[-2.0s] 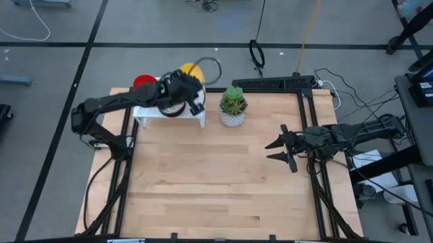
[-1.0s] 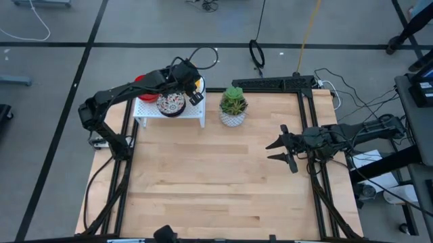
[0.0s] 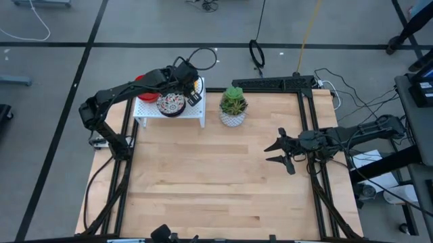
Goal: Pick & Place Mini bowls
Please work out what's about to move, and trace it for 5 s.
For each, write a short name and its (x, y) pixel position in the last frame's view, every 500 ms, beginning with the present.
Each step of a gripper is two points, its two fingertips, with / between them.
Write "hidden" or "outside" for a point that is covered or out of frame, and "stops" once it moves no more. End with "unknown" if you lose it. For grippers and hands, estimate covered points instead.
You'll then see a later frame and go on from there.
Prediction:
robot's left gripper: (191, 86)/(191, 87) (190, 86)/(191, 87) (189, 85)/(192, 88) (186, 81)/(191, 87) (178, 76)/(184, 81) (151, 79)/(156, 82) (137, 89)/(139, 90) (143, 97)/(145, 97) (138, 85)/(139, 85) (139, 91)/(140, 91) (141, 80)/(142, 81)
robot's right gripper: (267, 158)/(265, 151) (267, 158)/(265, 151) (267, 158)/(265, 151) (267, 158)/(265, 151) (267, 158)/(265, 151) (267, 156)/(265, 148) (273, 153)/(272, 145) (271, 155)/(270, 147) stops

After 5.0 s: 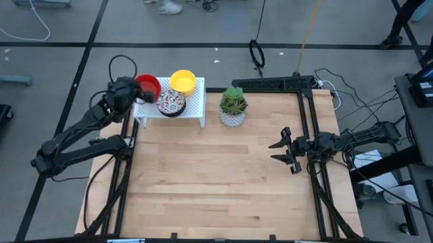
robot's left gripper: (141, 80)/(142, 81) (140, 84)/(141, 84) (144, 85)/(145, 85) (157, 91)/(157, 91) (165, 110)/(166, 110) (169, 119)/(169, 119) (165, 109)/(166, 109) (161, 113)/(161, 114) (162, 121)/(162, 122) (167, 130)/(167, 131) (167, 130)/(167, 131)
robot's right gripper: (271, 157)/(269, 149) (271, 157)/(269, 149) (271, 157)/(269, 149) (270, 158)/(268, 150) (269, 155)/(267, 147) (268, 148)/(267, 142) stops

